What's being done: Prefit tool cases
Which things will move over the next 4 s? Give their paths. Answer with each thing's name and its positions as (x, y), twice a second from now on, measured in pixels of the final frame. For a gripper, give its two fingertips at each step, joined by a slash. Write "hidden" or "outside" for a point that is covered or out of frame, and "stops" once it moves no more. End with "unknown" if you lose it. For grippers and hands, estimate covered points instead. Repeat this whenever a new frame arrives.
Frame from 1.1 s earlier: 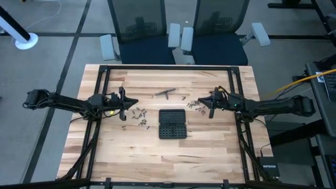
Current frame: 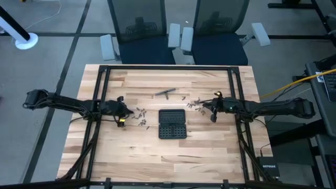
robot's left gripper: (133, 113)/(133, 113) (133, 106)/(133, 106) (130, 103)/(130, 103) stops
robot's right gripper: (203, 105)/(203, 105) (205, 101)/(205, 100) (209, 96)/(209, 95) stops

